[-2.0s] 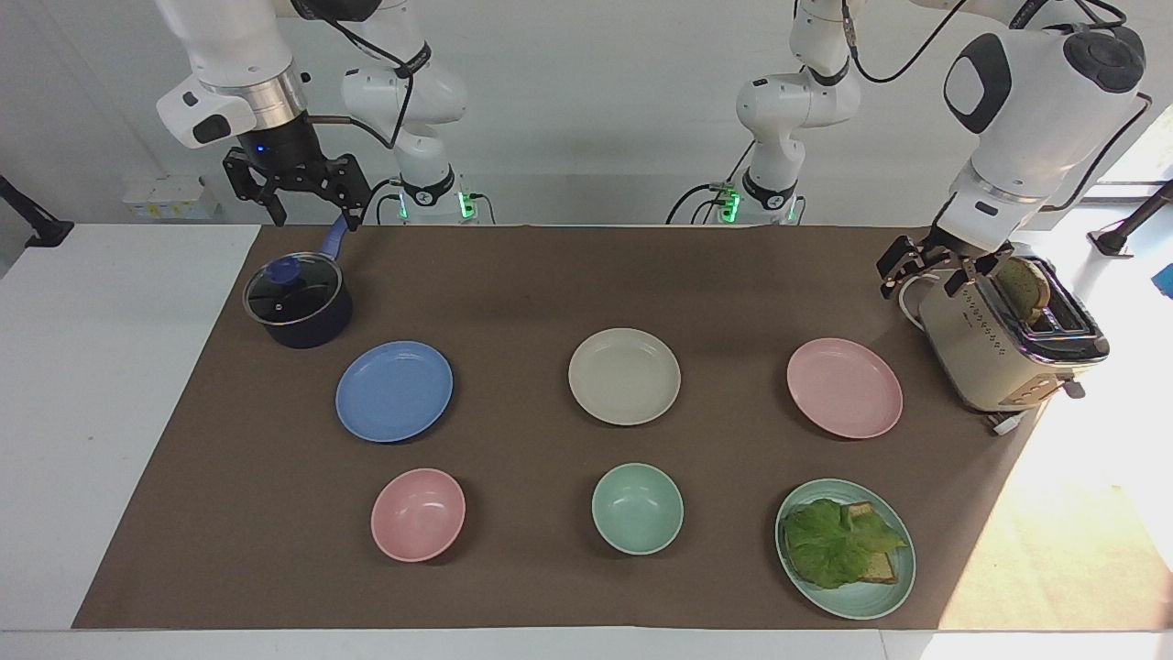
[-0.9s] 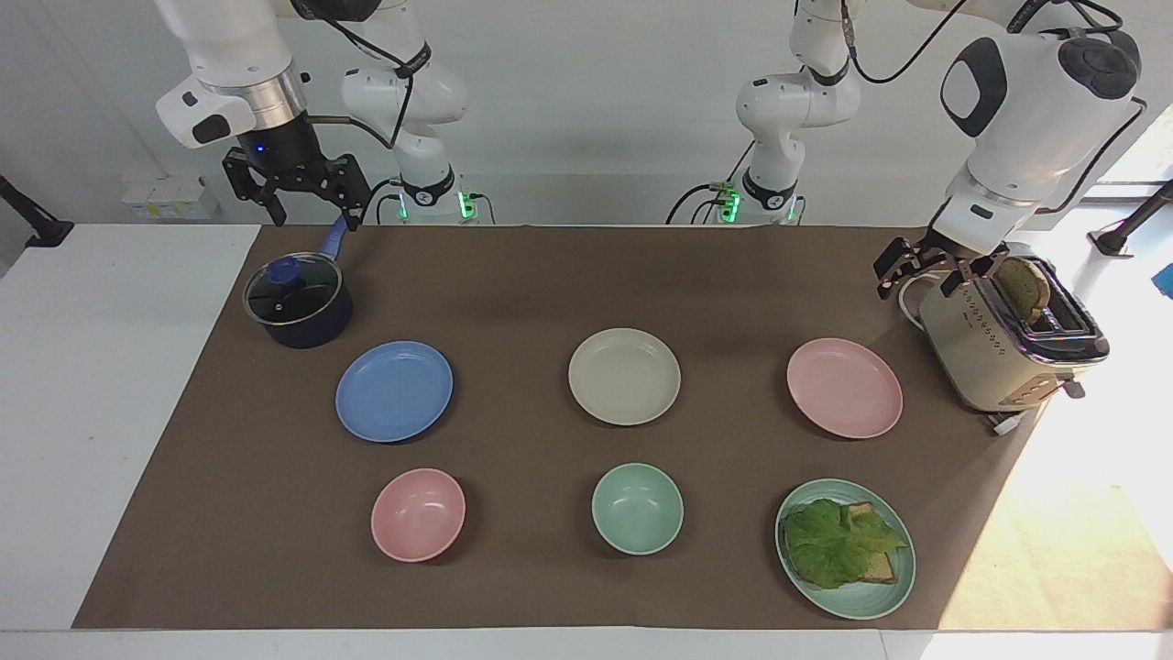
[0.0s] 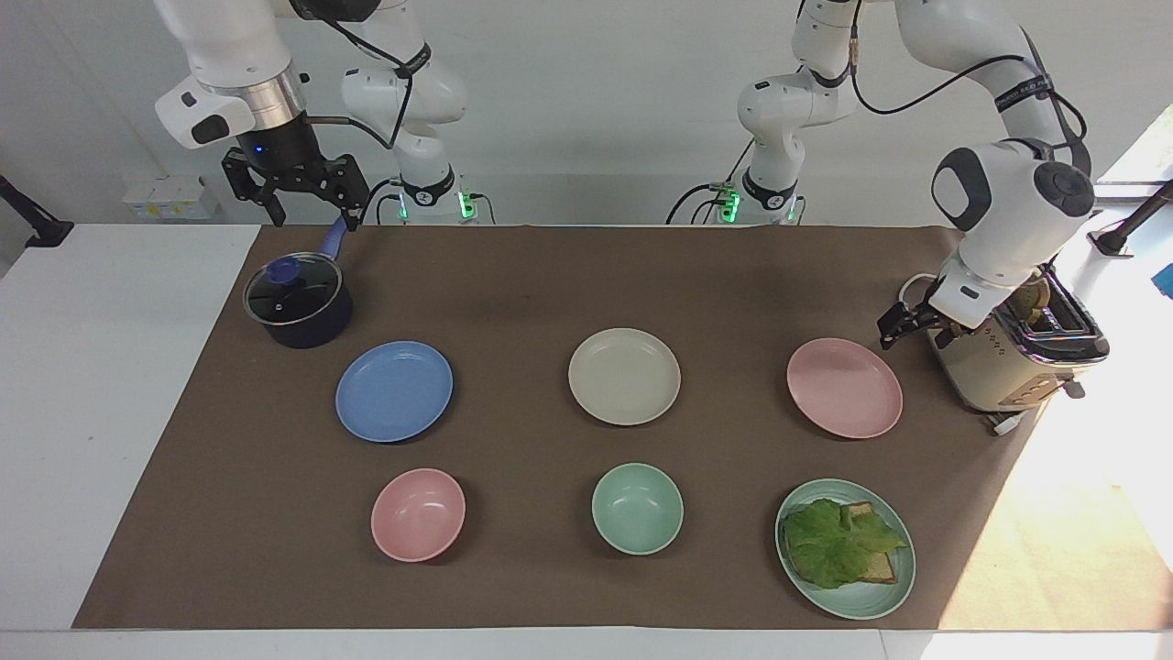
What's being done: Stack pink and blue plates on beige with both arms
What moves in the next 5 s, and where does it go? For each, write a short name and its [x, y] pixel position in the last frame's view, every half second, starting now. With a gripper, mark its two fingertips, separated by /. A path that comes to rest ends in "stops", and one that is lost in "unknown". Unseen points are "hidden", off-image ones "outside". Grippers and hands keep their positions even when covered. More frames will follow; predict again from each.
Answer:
pink plate: [845, 387] [845, 387] [845, 387] [834, 370] [839, 355] [713, 345] [645, 364] [625, 374] stops
robot's left gripper: [896, 344]/[949, 342] [883, 374]/[931, 371] [878, 373]/[908, 370] [890, 362]/[894, 361] [895, 328]/[897, 328] [762, 327]/[764, 327] [701, 350]/[703, 350] [694, 357]/[730, 352] [806, 347]/[860, 341] [894, 296]/[954, 290] [896, 294]/[957, 288]
robot's right gripper: [283, 221]/[351, 226] [283, 221]/[351, 226] [282, 221]/[349, 226] [280, 221]/[348, 226] [279, 221]/[347, 227] [279, 222]/[346, 227] [278, 222]/[346, 227] [273, 222]/[341, 228] [253, 235]/[321, 239] [272, 309]/[334, 309] [288, 366]/[342, 363]

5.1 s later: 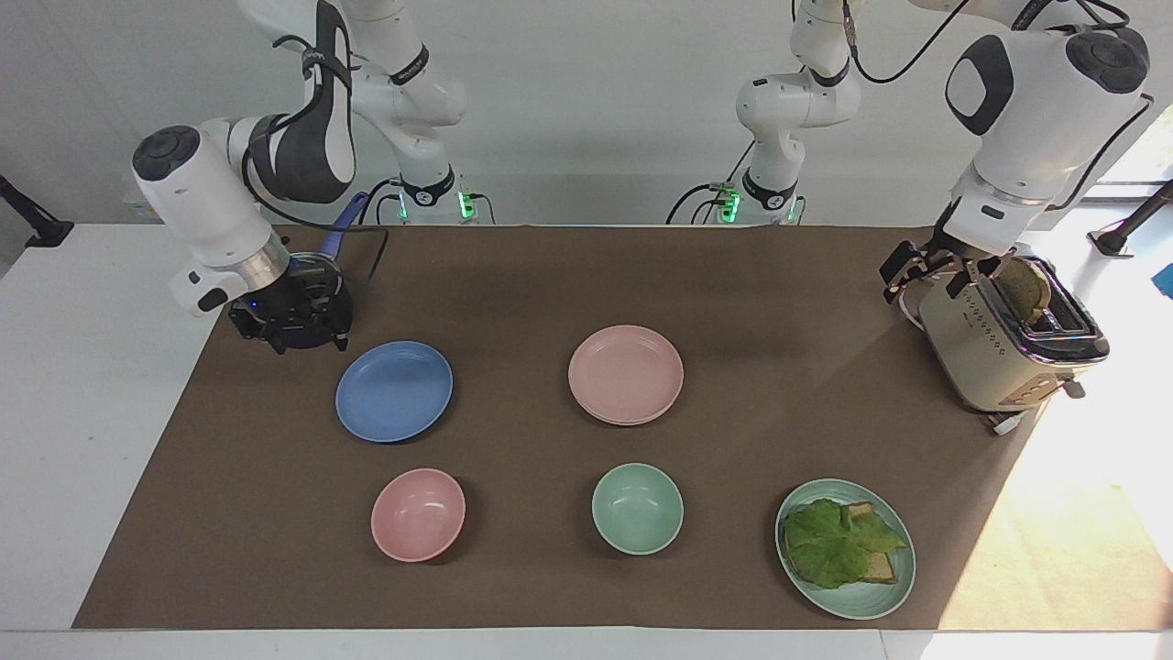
blue plate: [394, 391] [394, 391] [397, 394] [415, 393] [450, 379] [572, 374] [614, 383] [626, 377] stops
robot's right gripper: [292, 371]/[343, 368] [317, 394]/[357, 392] [337, 398]/[361, 397] [348, 399]/[350, 399] [390, 377]/[392, 377] [517, 369]/[520, 368] [566, 378]/[568, 378] [575, 375]/[577, 375] [569, 371]/[572, 371] [554, 362]/[584, 360] [432, 350]/[487, 355]

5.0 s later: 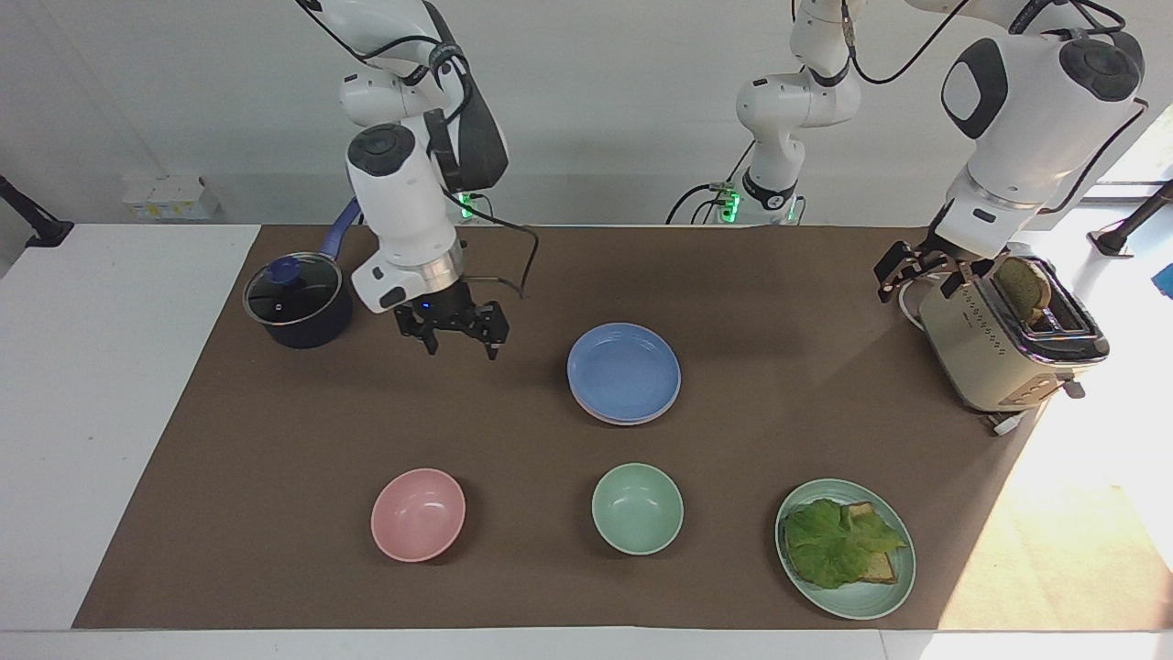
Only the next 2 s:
robot's right gripper: [436, 351]/[491, 355] [319, 297]/[381, 304] [297, 248]/[363, 256] [293, 236]/[359, 244] [289, 234]/[355, 242]

